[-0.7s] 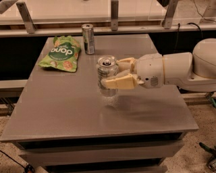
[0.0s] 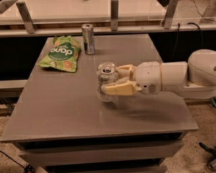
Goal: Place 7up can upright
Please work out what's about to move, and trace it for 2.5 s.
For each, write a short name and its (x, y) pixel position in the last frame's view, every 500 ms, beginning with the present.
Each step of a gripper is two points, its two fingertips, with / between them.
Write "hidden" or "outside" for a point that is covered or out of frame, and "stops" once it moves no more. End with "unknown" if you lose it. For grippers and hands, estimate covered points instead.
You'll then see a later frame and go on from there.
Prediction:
silver 7up can: (107, 82) (108, 85) (107, 85) (106, 85) (105, 88) (105, 90)
robot gripper: (102, 88)/(98, 72) (103, 91)/(99, 75) (102, 92)/(98, 76) (101, 92)/(97, 76) (103, 101)/(105, 70) (106, 110)/(113, 63)

